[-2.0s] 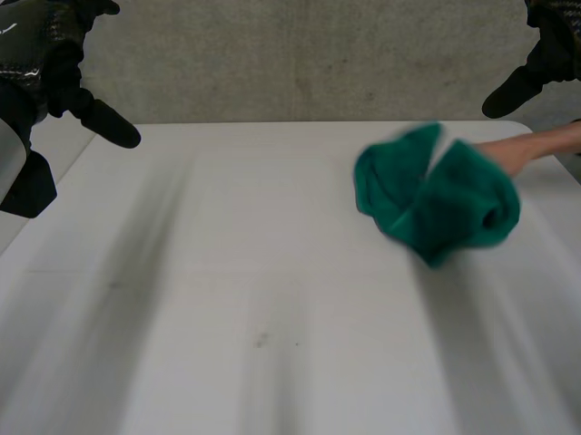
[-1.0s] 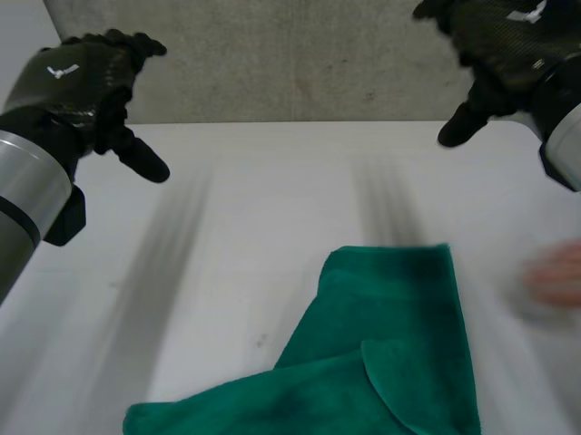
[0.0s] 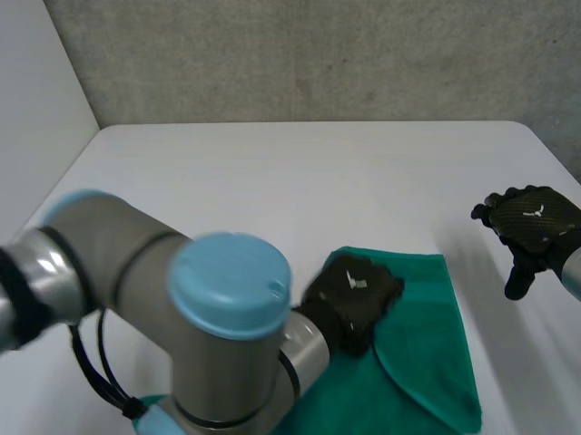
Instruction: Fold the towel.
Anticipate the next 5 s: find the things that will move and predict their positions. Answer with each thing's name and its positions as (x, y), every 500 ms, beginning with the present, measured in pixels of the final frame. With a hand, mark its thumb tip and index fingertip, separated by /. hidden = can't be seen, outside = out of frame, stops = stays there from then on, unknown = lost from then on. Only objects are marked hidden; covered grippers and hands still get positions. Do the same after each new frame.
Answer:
green towel: (354, 367) (296, 261) (288, 87) (308, 183) (310, 221) (307, 224) (307, 225) (303, 219) (318, 228) (329, 236) (329, 237)
left robot hand: (361, 352)/(399, 285) (256, 194)/(280, 147) (160, 55)/(175, 34) (184, 200)/(195, 163) (170, 241)/(179, 198) (159, 244)/(169, 199) (158, 245)/(168, 199) (160, 251)/(172, 205) (158, 279)/(170, 225) (177, 279)/(190, 229) (213, 249)/(228, 218)
right robot hand: (512, 295)/(474, 215) (441, 249)/(408, 188) (452, 75)/(436, 49) (410, 224)/(400, 191) (429, 266)/(413, 224) (434, 279)/(414, 234) (431, 275)/(414, 237) (441, 240)/(427, 216) (489, 243)/(476, 225) (513, 261)/(499, 243) (506, 269)/(492, 250)

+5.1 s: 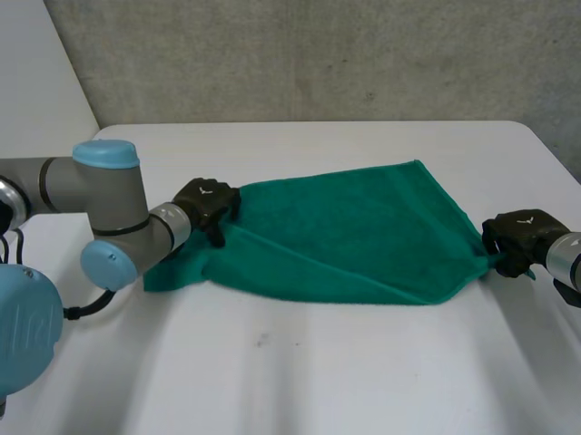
green towel: (329, 237) (329, 237) (300, 223) (318, 292) (324, 268) (329, 261) (330, 261) (360, 266) (376, 275) (326, 277) (328, 279)
left robot hand: (220, 243)/(235, 216) (218, 243)/(231, 223) (136, 208)/(153, 179) (111, 315)/(133, 283) (166, 237)/(182, 193) (176, 243)/(197, 179) (171, 271)/(196, 199) (168, 288)/(193, 215) (172, 284)/(198, 207) (208, 274)/(233, 194) (261, 287)/(281, 207)
right robot hand: (505, 271)/(490, 251) (505, 272)/(489, 252) (558, 234)/(536, 210) (539, 339)/(490, 297) (488, 255)/(460, 212) (489, 264)/(462, 205) (507, 288)/(483, 237) (521, 291)/(504, 265) outside (319, 314)/(269, 264) (404, 326)/(375, 290)

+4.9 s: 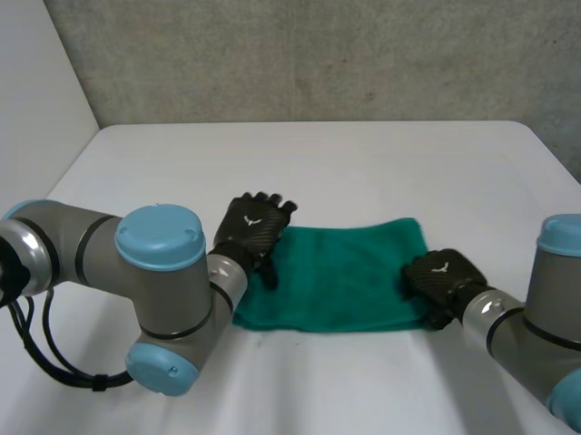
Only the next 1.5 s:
green towel: (331, 277) (316, 284) (315, 285) (313, 290)
left robot hand: (272, 286)/(294, 207) (215, 291)/(231, 208) (273, 269)/(280, 185) (274, 325)/(269, 256)
right robot hand: (434, 324)/(408, 290) (283, 330)/(243, 288) (348, 281)/(322, 205) (357, 314)/(334, 251)

